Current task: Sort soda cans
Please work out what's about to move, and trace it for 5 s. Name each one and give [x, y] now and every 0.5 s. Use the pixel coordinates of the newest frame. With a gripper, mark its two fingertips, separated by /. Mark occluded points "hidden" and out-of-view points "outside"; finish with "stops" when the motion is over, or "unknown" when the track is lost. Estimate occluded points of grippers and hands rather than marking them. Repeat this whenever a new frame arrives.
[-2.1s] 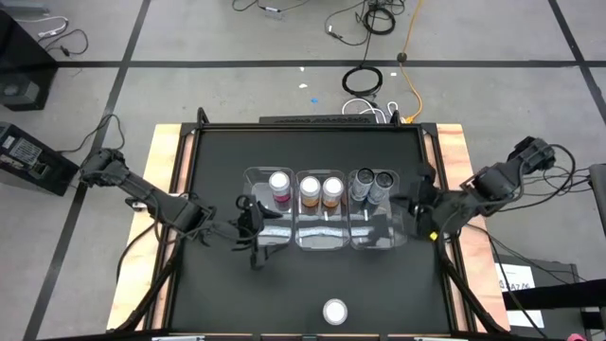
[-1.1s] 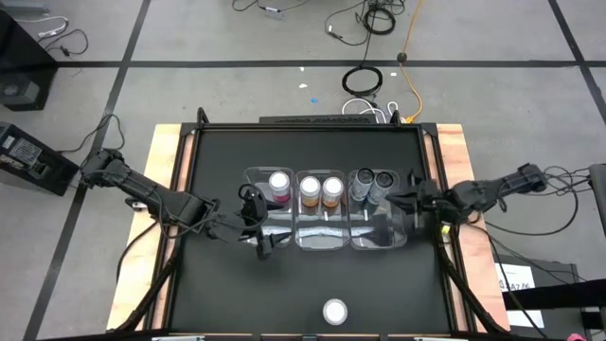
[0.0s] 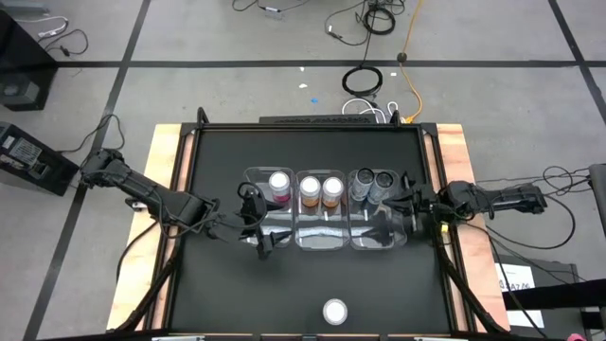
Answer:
robot's left gripper: [285, 207]/[293, 232] [285, 207]/[293, 232] [285, 207]/[293, 233] [287, 227]/[289, 253] [300, 247]/[299, 274] [327, 279]/[328, 310] [329, 290]/[335, 321] [328, 295]/[333, 325] [331, 293]/[336, 323] [333, 297]/[337, 327] [337, 296]/[342, 325]

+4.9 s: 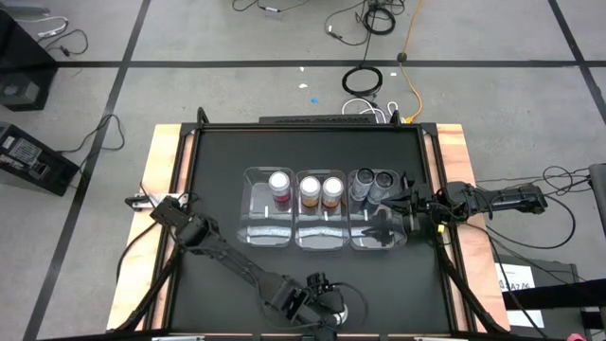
white-capped bottle with magenta label: [334, 311] [334, 309] [323, 290] [282, 231] [252, 185] [252, 185] [257, 187] stops
robot's left gripper: [336, 298]/[340, 327] [338, 296]/[341, 320] [333, 286]/[338, 311] [272, 205]/[281, 229] [235, 167]/[247, 186] [247, 171]/[258, 187] [253, 174]/[264, 189] [256, 174]/[267, 187] stops

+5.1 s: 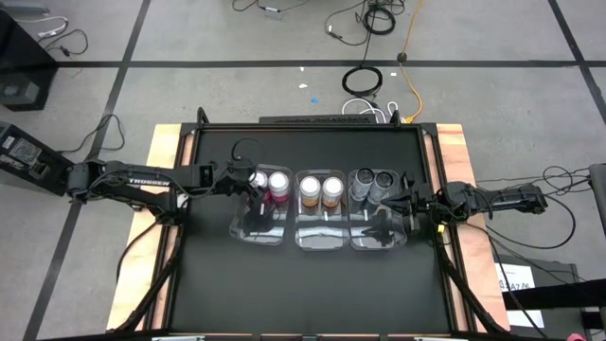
robot's left gripper: [257, 174]/[270, 189] [254, 171]/[267, 187] [254, 168]/[266, 186] [259, 194]/[264, 214] [253, 224]/[253, 250] [253, 222]/[251, 251] [259, 219]/[255, 249] [272, 217]/[263, 247] [255, 202]/[248, 230] [242, 190]/[237, 217] [237, 190]/[232, 215]

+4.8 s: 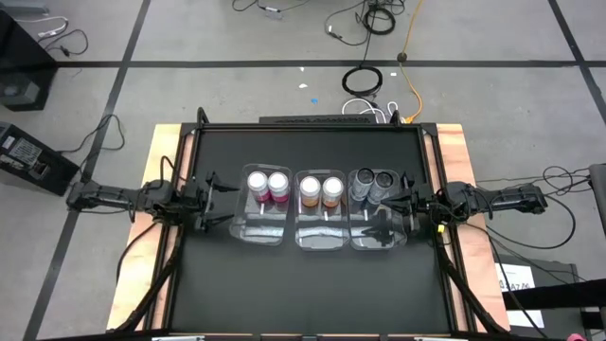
robot's left gripper: [238, 190]/[233, 216] [238, 189]/[235, 213] [239, 193]/[234, 218] [238, 191]/[235, 215] [238, 193]/[236, 211] [237, 205]/[236, 212] stops

